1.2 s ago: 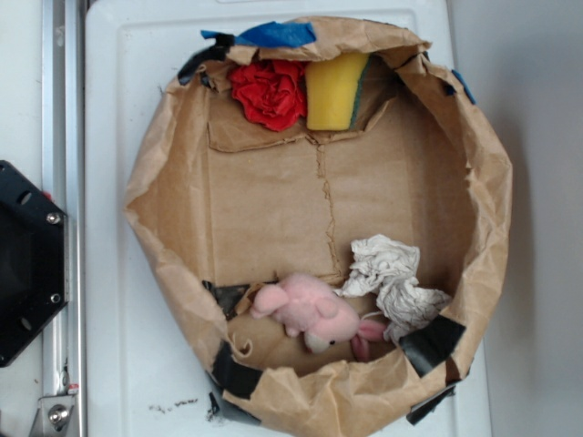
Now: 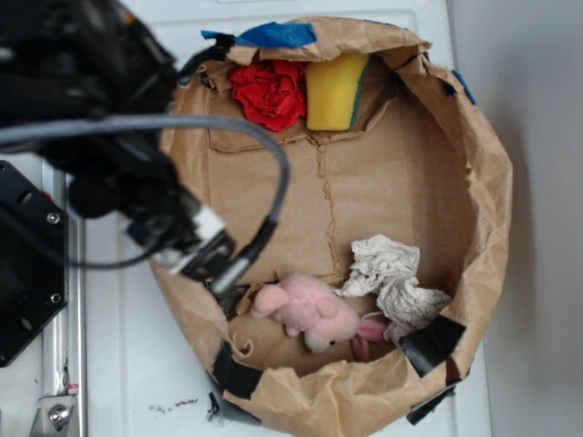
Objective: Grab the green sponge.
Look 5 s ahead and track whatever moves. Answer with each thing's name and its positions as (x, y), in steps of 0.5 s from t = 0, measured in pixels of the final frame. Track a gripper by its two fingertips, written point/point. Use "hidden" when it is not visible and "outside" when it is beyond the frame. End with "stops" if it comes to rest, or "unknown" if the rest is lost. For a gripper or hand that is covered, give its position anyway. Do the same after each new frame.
robot's right gripper: (129, 140)/(209, 217) (144, 141)/(230, 210) (163, 135)/(252, 197) (268, 155)/(359, 196) (288, 157)/(371, 192) (298, 117)/(381, 145) (301, 83)/(381, 113) (291, 74)/(367, 110) (290, 74)/(366, 110) (298, 78)/(371, 113) (310, 73)/(379, 107)

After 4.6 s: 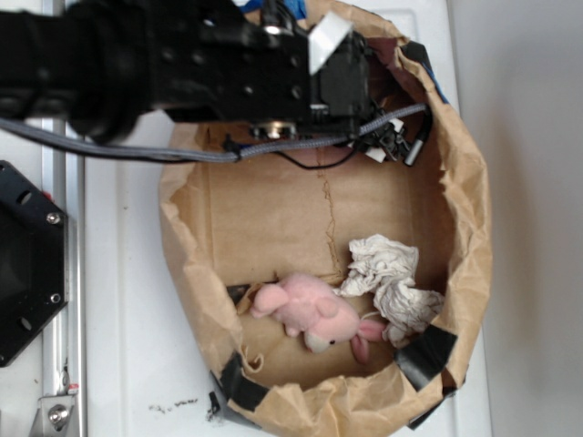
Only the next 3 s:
yellow and green sponge: hidden hidden hidden hidden hidden (295, 142) (286, 177)
robot's right gripper: (302, 78)/(374, 113) (312, 71)/(381, 105) (322, 77)/(373, 101) (326, 81)/(364, 99) (306, 106)/(338, 123) (274, 143)/(301, 162) (267, 162)/(286, 191)

